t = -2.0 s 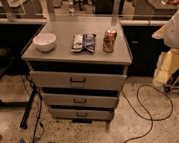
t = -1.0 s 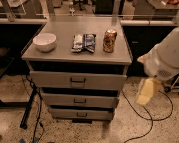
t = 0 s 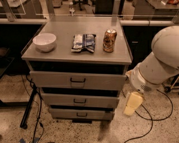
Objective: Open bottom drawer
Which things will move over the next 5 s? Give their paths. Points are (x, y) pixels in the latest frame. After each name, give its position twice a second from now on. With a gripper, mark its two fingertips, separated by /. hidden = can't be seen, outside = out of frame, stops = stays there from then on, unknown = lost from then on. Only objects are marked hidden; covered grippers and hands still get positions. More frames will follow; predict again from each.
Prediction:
robot gripper with yellow fingers: (126, 73)/(126, 115) (120, 84)/(119, 121) (115, 94)/(112, 128) (113, 100)/(109, 133) (111, 106)/(106, 137) (110, 111)/(104, 140) (110, 112)/(104, 141) (107, 114)/(99, 141) (105, 116)/(97, 142) (102, 115)/(93, 139) (100, 115)/(92, 138)

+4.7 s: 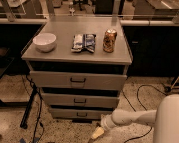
robot gripper with yellow fingers: (101, 115)/(92, 138) (100, 115)/(91, 138) (99, 115)/(90, 138) (99, 113)/(89, 134) (98, 111)/(89, 130) (97, 109)/(88, 128) (97, 109)/(88, 127) (97, 109)/(88, 128) (97, 110)/(87, 129) (99, 113)/(89, 134) (104, 122)/(95, 142)

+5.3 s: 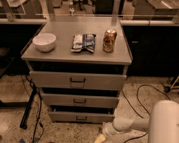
robot gripper with yellow fingers: (103, 122)/(94, 142) (100, 116)/(91, 137) (98, 113)/(89, 134) (97, 111)/(88, 132) (97, 112)/(89, 133) (98, 114)/(90, 136) (99, 116)/(91, 139) (100, 118)/(93, 141) (101, 118)/(93, 140) (101, 116)/(93, 139) (101, 116)/(92, 138)

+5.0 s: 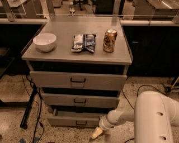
grey drawer with black handle: (81, 118) (81, 118) (81, 118) (81, 118) (81, 118) (81, 120) (81, 123) stops
robot gripper with yellow fingers: (101, 116)/(92, 138) (100, 115)/(92, 137) (99, 115)/(91, 136) (98, 115)/(90, 136) (98, 116)/(90, 138) (103, 121)/(95, 141) (106, 129)/(98, 142) (106, 125)/(98, 142) (105, 123)/(96, 142) (104, 122)/(96, 142) (103, 125)/(95, 142)

